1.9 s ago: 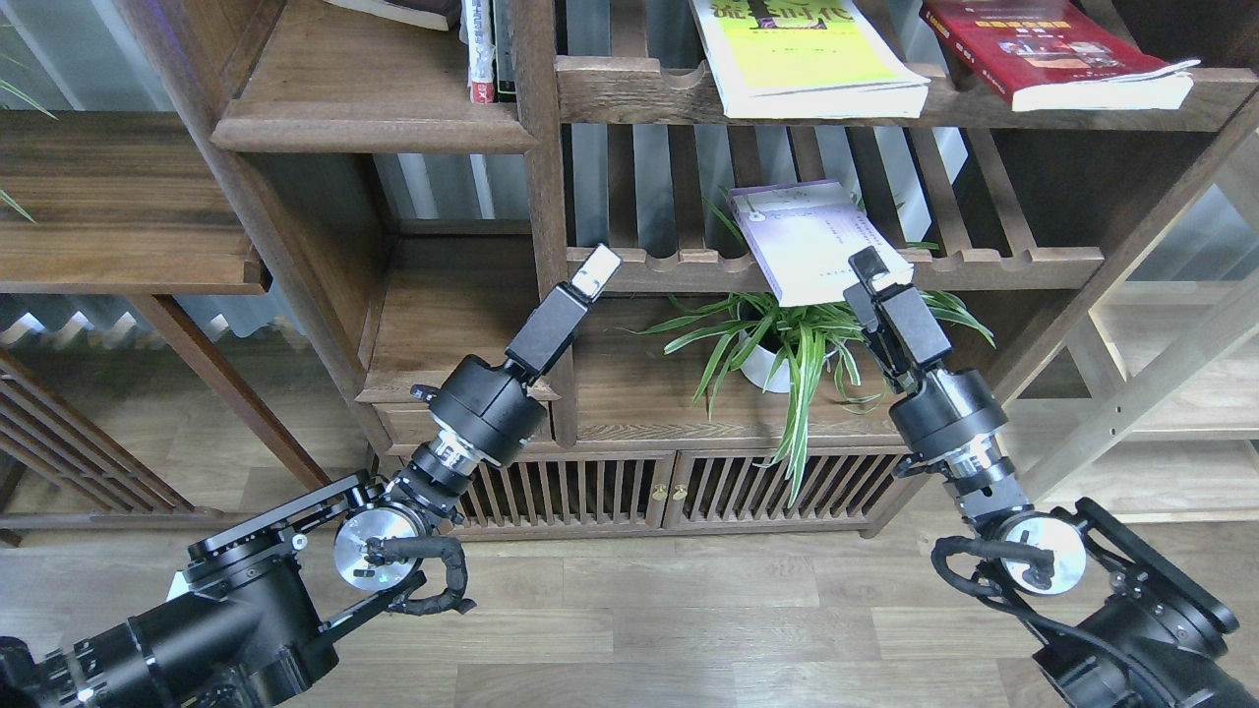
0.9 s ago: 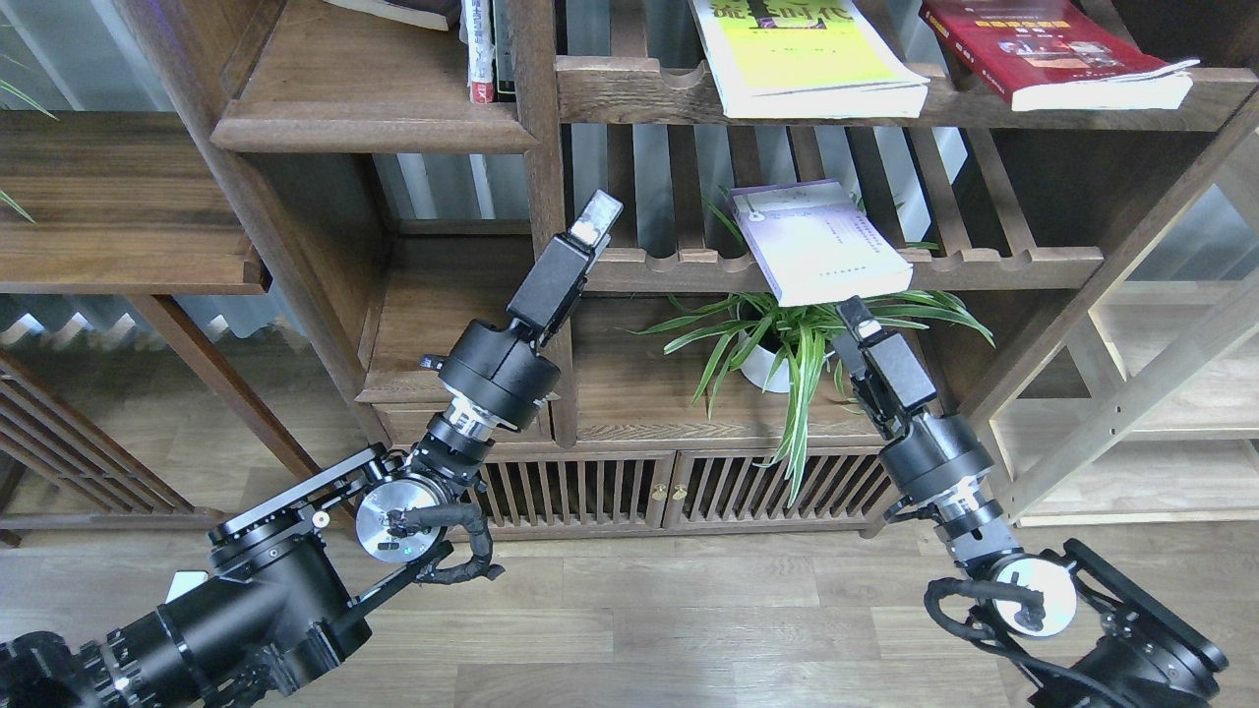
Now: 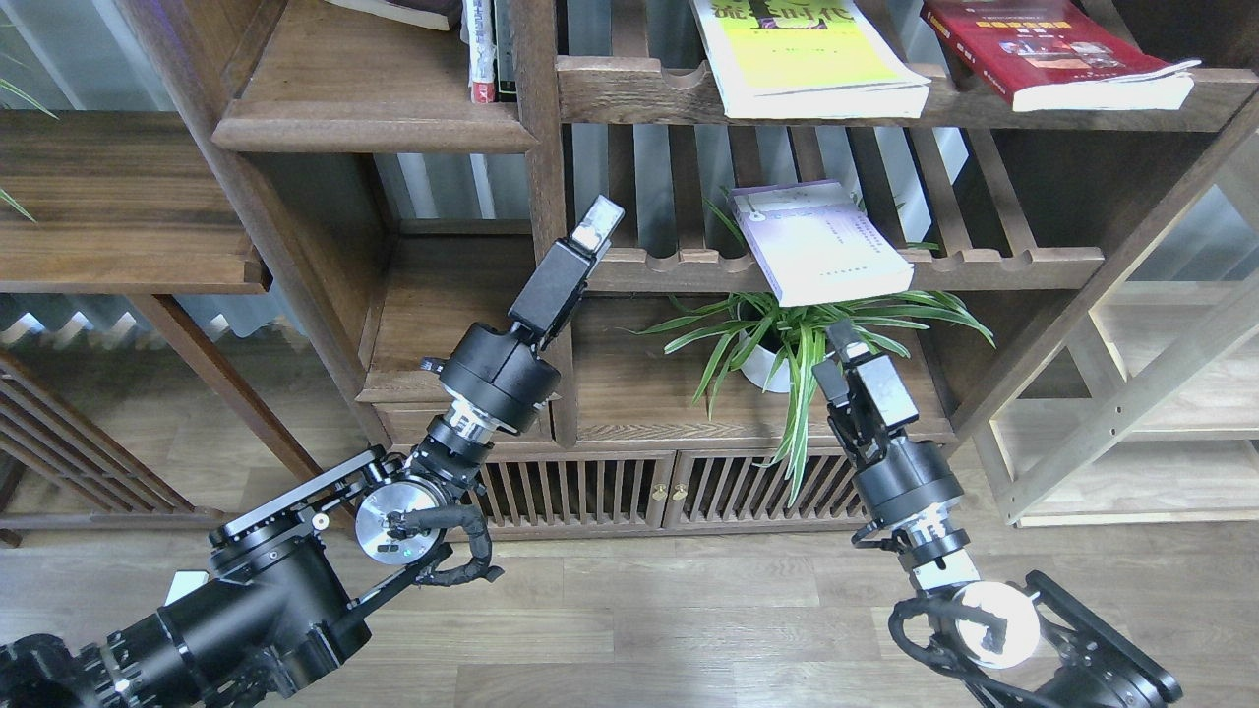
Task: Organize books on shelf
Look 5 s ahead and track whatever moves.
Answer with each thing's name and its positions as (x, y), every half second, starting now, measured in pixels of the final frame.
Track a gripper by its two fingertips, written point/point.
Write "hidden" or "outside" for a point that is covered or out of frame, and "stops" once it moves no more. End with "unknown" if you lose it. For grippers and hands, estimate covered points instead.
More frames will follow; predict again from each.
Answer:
pale lavender book: (818, 242) (818, 242) (818, 242) (818, 242) (818, 242) (818, 242) (818, 242) (820, 239) (822, 223) (819, 230) (760, 264)
robot's left gripper: (577, 189)/(667, 257) (582, 197)/(669, 268) (597, 216)/(680, 292) (599, 226)/(681, 301) (597, 226)/(680, 302) (597, 225)/(680, 301) (595, 232)/(676, 306) (594, 233)/(676, 307) (589, 233)/(671, 306) (556, 250)/(635, 317) (541, 311)/(611, 377)
robot's right gripper: (869, 329)/(786, 362) (898, 329)/(818, 347) (893, 314)/(817, 328) (873, 298)/(800, 311) (865, 283)/(806, 296) (858, 276)/(810, 286) (851, 280)/(812, 288) (836, 273)/(816, 277) (829, 257)/(825, 257) (829, 269)/(826, 269) (776, 310)/(772, 311)

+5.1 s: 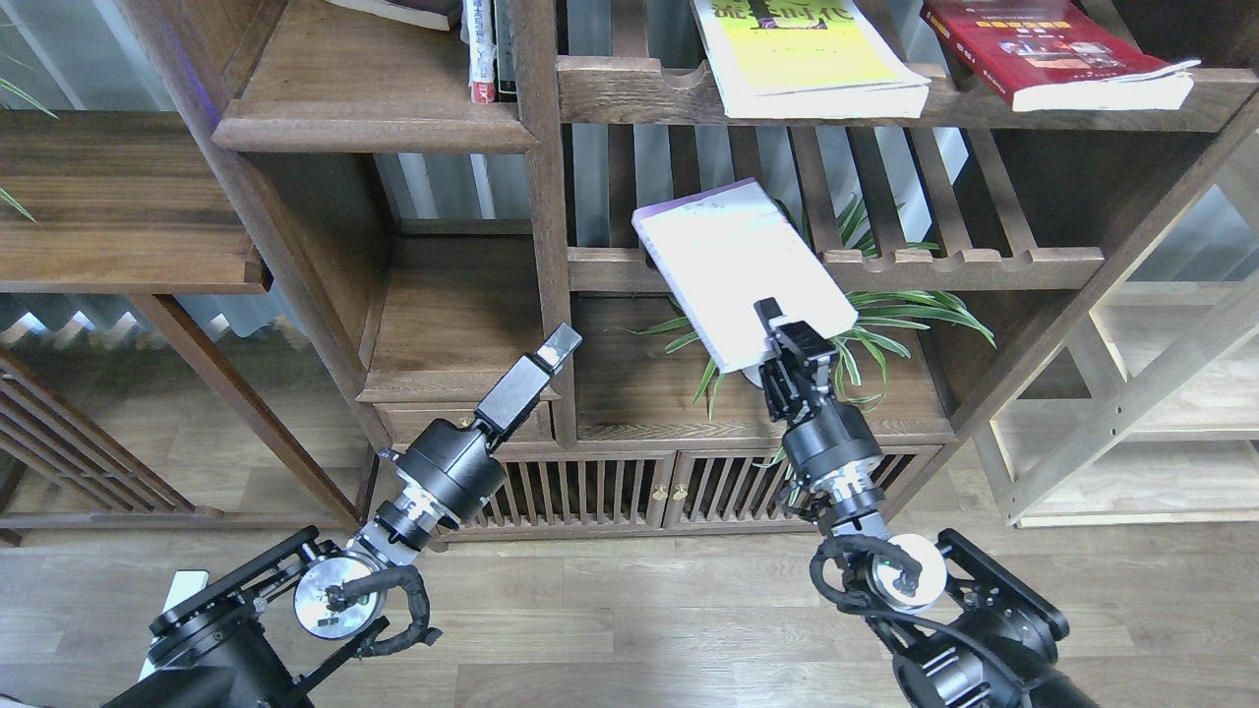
pale lavender book: (744, 273) (691, 287) (625, 310) (576, 342) (534, 364) (531, 365) (528, 363) (516, 362) (502, 362) (455, 313) (332, 177)
robot's left gripper: (541, 317)/(611, 383) (501, 327)/(572, 387) (491, 325)/(562, 385) (505, 335)/(573, 396) (519, 344)/(560, 381) (533, 365)/(540, 371) (535, 368)/(538, 370) (521, 362)/(525, 366) (513, 367)/(514, 368) (471, 324)/(471, 324) (361, 195)/(361, 195)
robot's right gripper: (756, 315)/(752, 315) (711, 326)/(707, 327) (646, 347)/(643, 349) (604, 378)/(600, 380) (570, 398)/(567, 400) (570, 397)/(567, 400) (595, 382)/(548, 418) (611, 370)/(544, 422) (673, 364)/(602, 406) (736, 349)/(666, 385) (726, 322)/(657, 363)

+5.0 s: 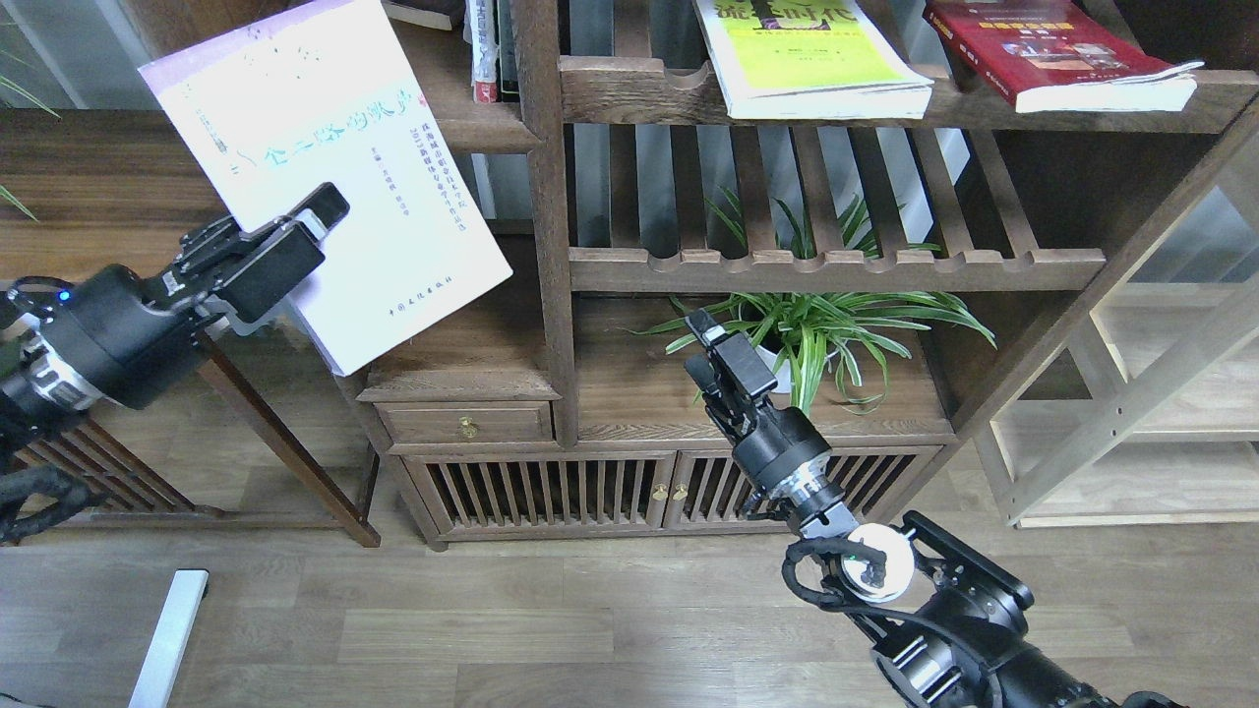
pale lavender book: (328, 173) (265, 97) (274, 33) (335, 10) (358, 6) (373, 5) (379, 8) (387, 10) (390, 12) (379, 13) (404, 20)
robot's left gripper: (359, 193)/(359, 193) (291, 108)/(291, 108) outside outside outside outside outside outside outside outside outside
robot's right gripper: (726, 321)/(656, 362) (730, 302)/(660, 343) (750, 294)/(680, 335) (787, 291)/(717, 333) (811, 281)/(739, 322) (807, 279)/(736, 320) (793, 270)/(720, 312) (800, 267)/(727, 308) (802, 265)/(728, 307) (804, 275)/(731, 316) (812, 276)/(739, 318)

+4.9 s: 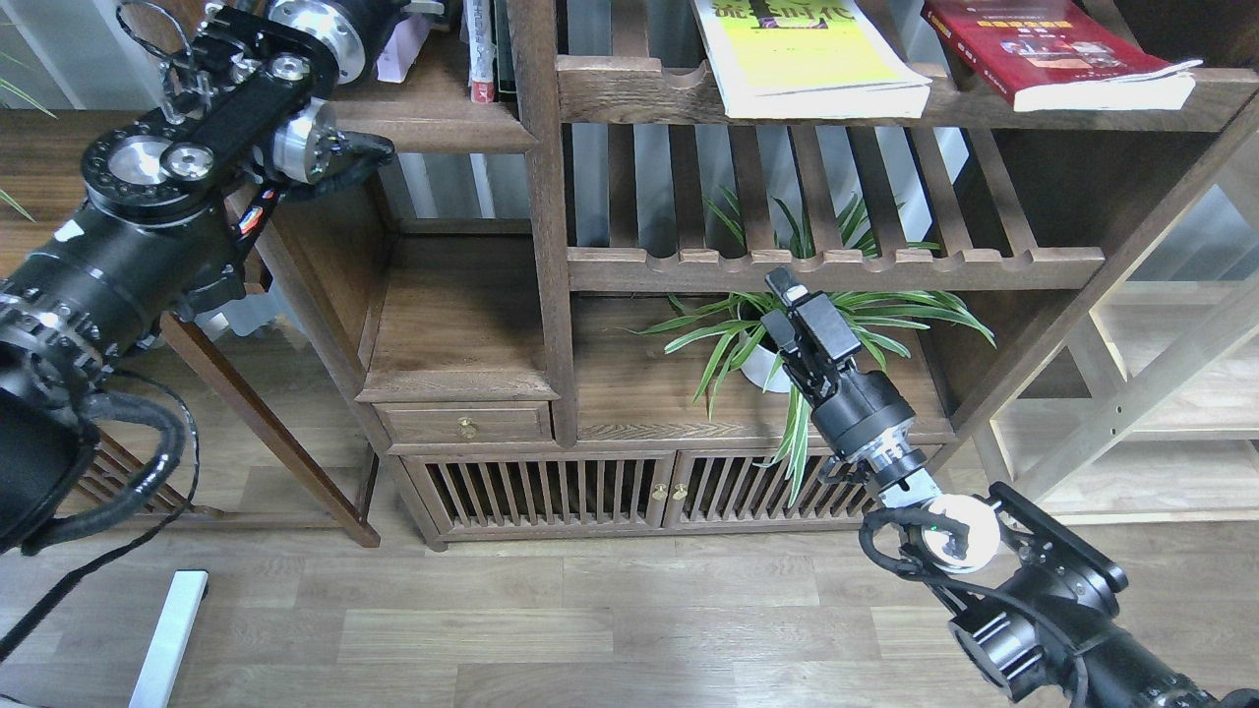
pale lavender book: (403, 20) (409, 20) (405, 18) (401, 16) (394, 16) (386, 17) (378, 24) stops
robot's left gripper: outside outside outside outside outside outside outside outside outside outside outside/(594, 51)
robot's right gripper: (808, 276)/(735, 317) (817, 285)/(744, 326) (813, 290)/(741, 332) (809, 308)/(738, 351) (806, 319)/(736, 363) (802, 342)/(734, 388) (796, 345)/(728, 392) (824, 326)/(753, 370) (909, 269)/(828, 303) (984, 165)/(886, 195) (969, 100)/(871, 122)

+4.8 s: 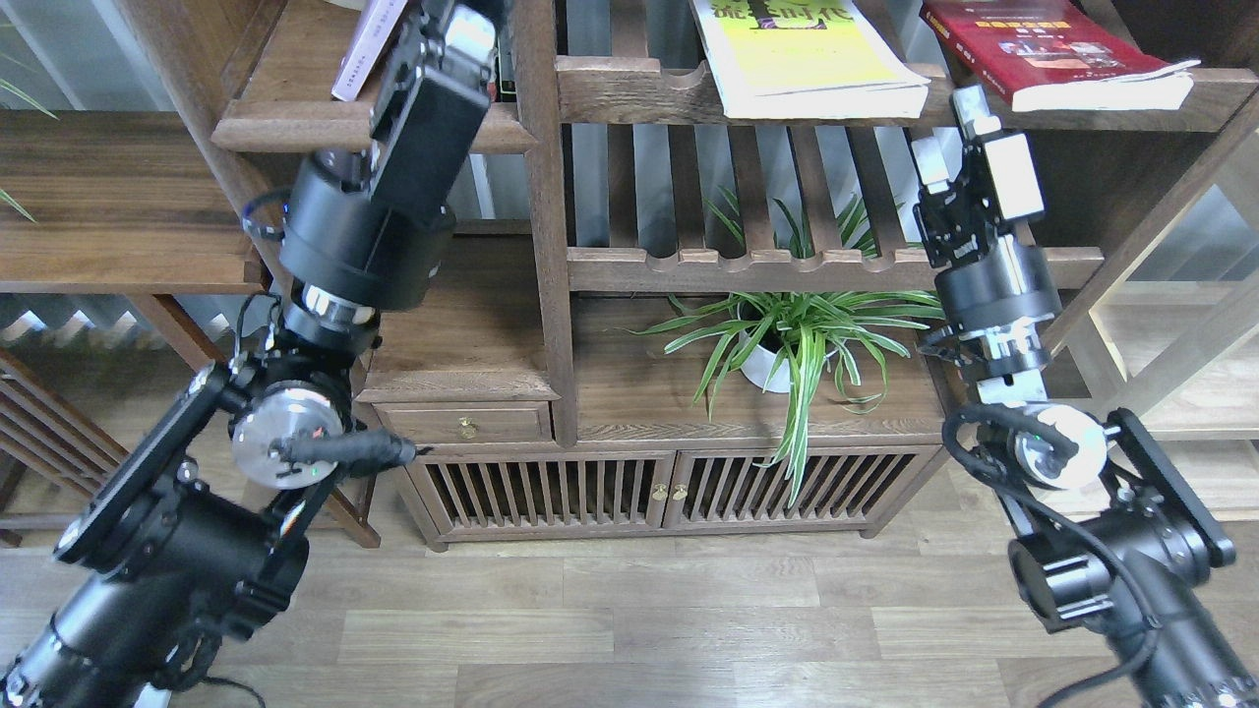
yellow-green book: (803, 39) (803, 39) (803, 39) (803, 39) (803, 39) (804, 38) (806, 36) (815, 34) (834, 26) (842, 22) (834, 33)
robot's left gripper: outside/(593, 10) outside/(546, 93) (334, 24)/(471, 127) (306, 28)/(445, 128) (294, 37)/(432, 134) (290, 50)/(427, 144) (288, 53)/(425, 147) (289, 54)/(425, 148) (284, 77)/(415, 165) (271, 73)/(402, 158) (277, 84)/(405, 167)
robot's right gripper: (984, 106)/(882, 132) (953, 97)/(864, 117) (879, 107)/(795, 137) (853, 93)/(772, 125) (824, 68)/(754, 91) (825, 67)/(774, 83) (812, 69)/(784, 77) (811, 71)/(805, 72) (817, 49)/(812, 49) (827, 30)/(822, 30) (810, 55)/(807, 56)

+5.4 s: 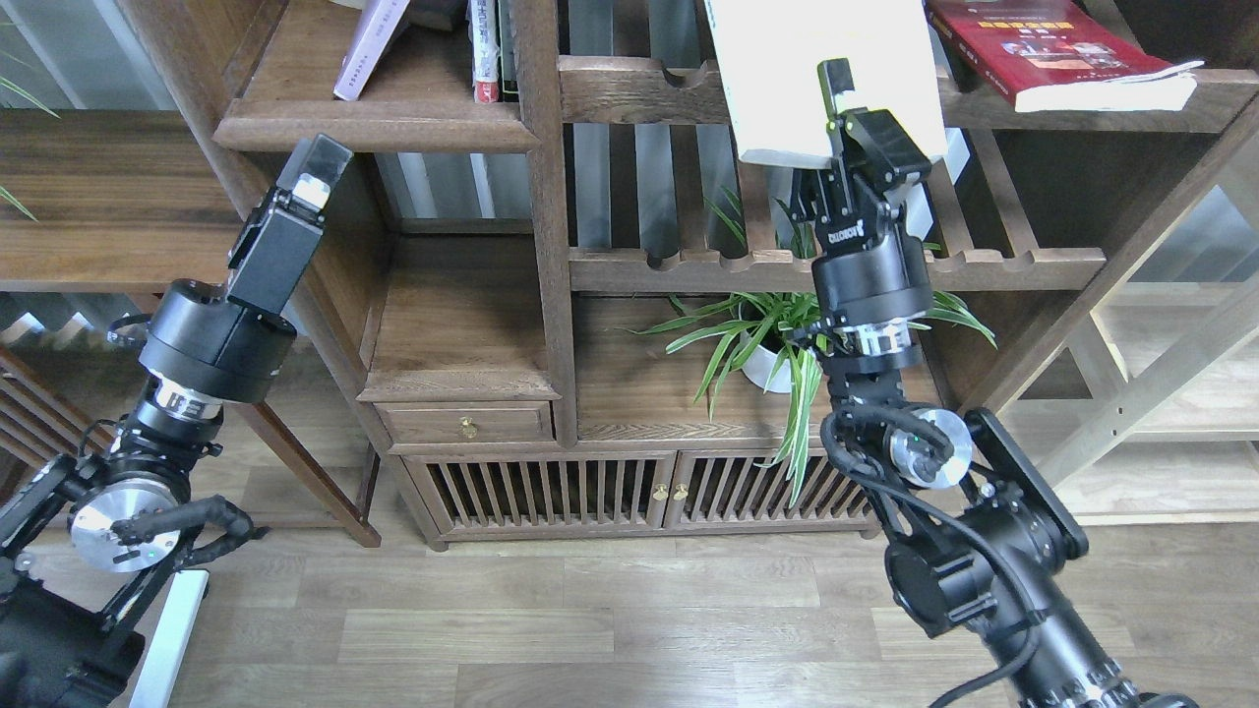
yellow-green book: (822, 45) (778, 123) (715, 194) (660, 238) (601, 340) (554, 418) (530, 455) (527, 459) (530, 458) (513, 436) (478, 401)
robot's left gripper: (286, 103)/(408, 183) (332, 140)/(442, 218) (376, 205)/(473, 273) (436, 313)/(516, 374) (429, 311)/(506, 374) (432, 356)/(498, 426) (469, 418)/(526, 495) (502, 427)/(524, 455) (530, 436)/(531, 438) (526, 437)/(529, 441) (450, 361)/(453, 364)
robot's right gripper: (812, 79)/(809, 79) (790, 157)/(788, 157) (720, 260)/(718, 260) (664, 298)/(661, 299) (626, 352)/(623, 354) (573, 443)/(570, 446) (544, 505)/(540, 508) (544, 502)/(539, 506) (549, 494)/(532, 511) (611, 443)/(551, 493) (707, 374)/(644, 409)

